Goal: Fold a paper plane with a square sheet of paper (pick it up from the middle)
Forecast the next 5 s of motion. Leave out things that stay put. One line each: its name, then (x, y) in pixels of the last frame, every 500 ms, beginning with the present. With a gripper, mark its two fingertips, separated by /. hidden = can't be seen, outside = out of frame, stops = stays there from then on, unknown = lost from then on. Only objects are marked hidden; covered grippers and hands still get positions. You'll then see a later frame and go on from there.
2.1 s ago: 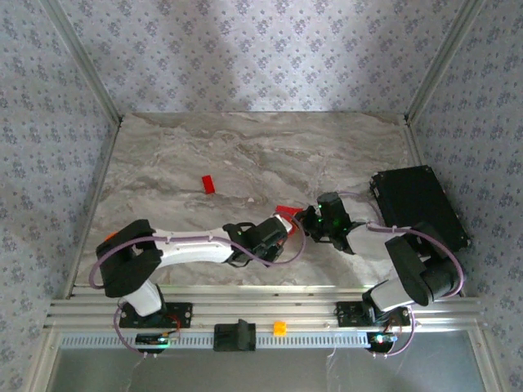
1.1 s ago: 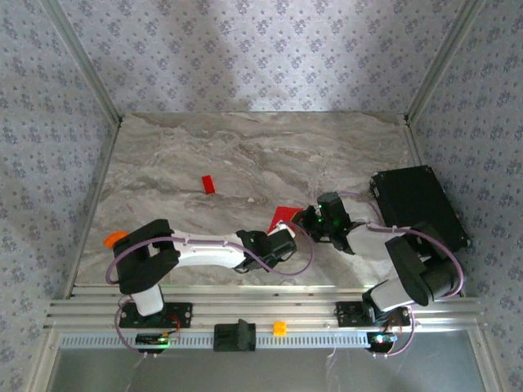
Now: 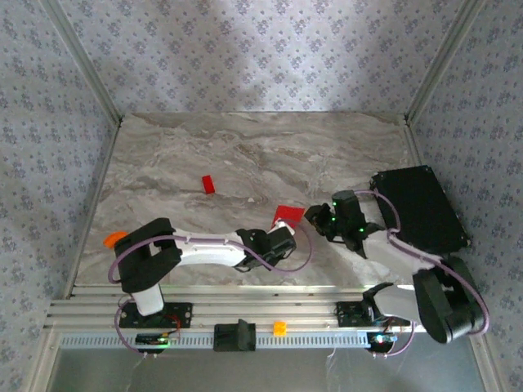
robot's left gripper: (270, 246)/(270, 246) (267, 245)/(267, 245) (273, 247)/(273, 247) (280, 248)/(281, 248) (284, 248)/(284, 248) (285, 248)/(285, 248) (285, 247)/(285, 247) stops
robot's right gripper: (306, 214)/(309, 219) (324, 225)/(329, 230) (325, 227)/(329, 232) (320, 224)/(325, 230) (314, 224)/(319, 230) (302, 232)/(304, 233) (292, 224)/(292, 224) (293, 223)/(293, 224) (290, 226)/(290, 226) stops

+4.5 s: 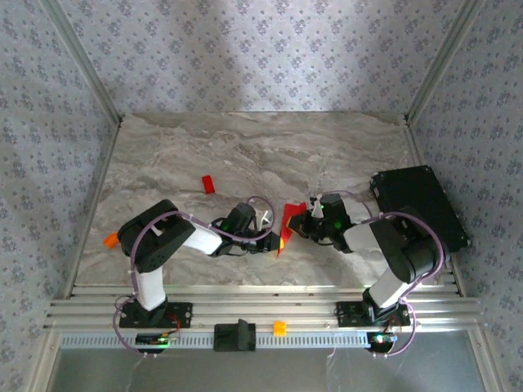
robot's left gripper: (282, 244)/(282, 244) (282, 244)/(282, 244) (279, 244)/(281, 244) (276, 245)/(277, 245) (275, 248)/(277, 248) (274, 252)/(274, 252) (267, 255)/(269, 255) (286, 236)/(286, 236) (288, 239)/(288, 239) (282, 244)/(283, 244) (272, 251)/(273, 251)

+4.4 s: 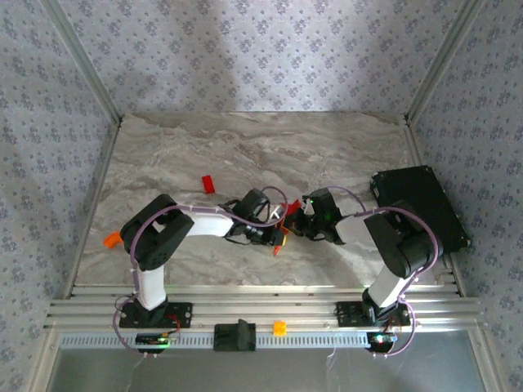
robot's left gripper: (284, 243)/(284, 243) (275, 249)/(275, 249) (276, 243)/(276, 243) (286, 242)/(286, 242) (275, 254)/(275, 254) (278, 243)/(278, 243) (283, 236)/(283, 236) (278, 238)/(278, 238) (275, 241)/(275, 241) stops
robot's right gripper: (284, 225)/(284, 225) (284, 225)/(284, 225) (284, 225)/(284, 225) (284, 225)/(284, 225) (283, 226)/(283, 226) (283, 226)/(283, 226) (283, 225)/(283, 226) (282, 225)/(283, 225) (290, 219)/(290, 220) (283, 228)/(283, 228) (292, 217)/(293, 218)

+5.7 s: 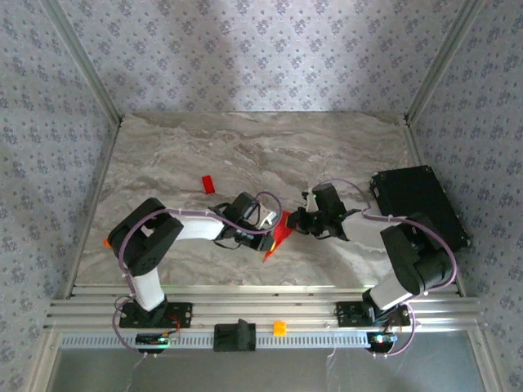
robot's left gripper: (272, 247)/(272, 247) (272, 249)/(272, 249) (272, 249)/(272, 249) (272, 249)/(272, 249) (269, 248)/(269, 248) (288, 235)/(288, 235) (283, 246)/(283, 246) (267, 257)/(267, 257) (265, 252)/(266, 252) (288, 236)/(288, 236) (268, 251)/(268, 252)
robot's right gripper: (287, 224)/(287, 224) (291, 226)/(292, 226) (303, 217)/(303, 217) (299, 210)/(299, 210) (292, 222)/(293, 222) stops

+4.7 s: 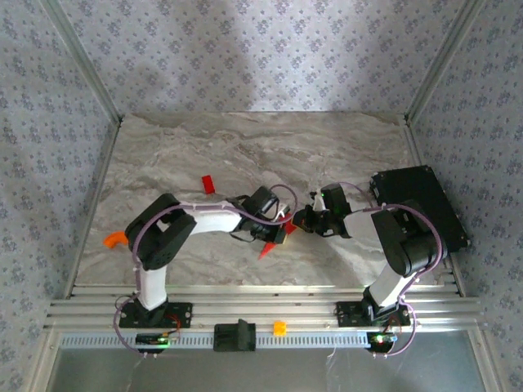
red folded paper: (279, 230) (279, 230) (280, 230) (281, 229) (281, 229) (281, 229) (280, 229) (269, 225) (258, 225) (257, 227) (256, 229)
robot's left gripper: (283, 240)/(283, 240) (259, 259)/(259, 259) (251, 244)/(251, 244) (263, 219)/(267, 218) (270, 222)/(274, 221) (276, 223)/(280, 223) (279, 226)/(282, 226) (270, 219)/(271, 219) (260, 219)/(260, 219) (255, 222)/(255, 222) (254, 223)/(255, 223)
robot's right gripper: (293, 222)/(293, 222) (293, 222)/(293, 222) (291, 217)/(293, 218) (299, 228)/(303, 231) (295, 231)/(299, 234) (295, 232)/(298, 233) (294, 231)/(298, 233) (289, 222)/(296, 226) (268, 219)/(275, 224) (265, 221)/(272, 226) (265, 223)/(269, 226)

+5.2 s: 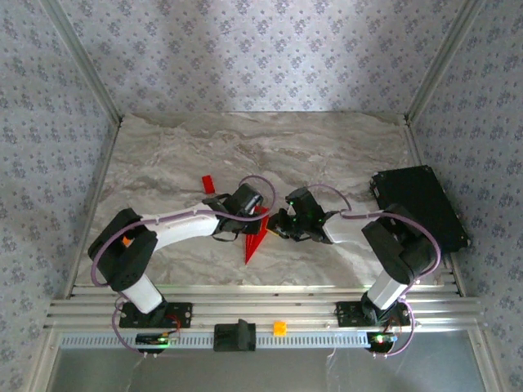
robot's left gripper: (252, 224)/(256, 224) (250, 231)/(258, 233) (251, 232)/(260, 234) (251, 235)/(260, 237) (250, 237)/(259, 239) (250, 239)/(255, 241) (250, 240)/(255, 241) (251, 237)/(253, 237) (247, 229)/(250, 229) (247, 231)/(251, 231) (243, 232)/(251, 233)
robot's right gripper: (267, 227)/(269, 228) (268, 227)/(269, 228) (268, 226)/(269, 227) (268, 226)/(269, 227) (267, 226)/(269, 227) (267, 226)/(269, 227) (267, 226)/(269, 227) (272, 220)/(278, 224) (301, 224)/(308, 230) stops

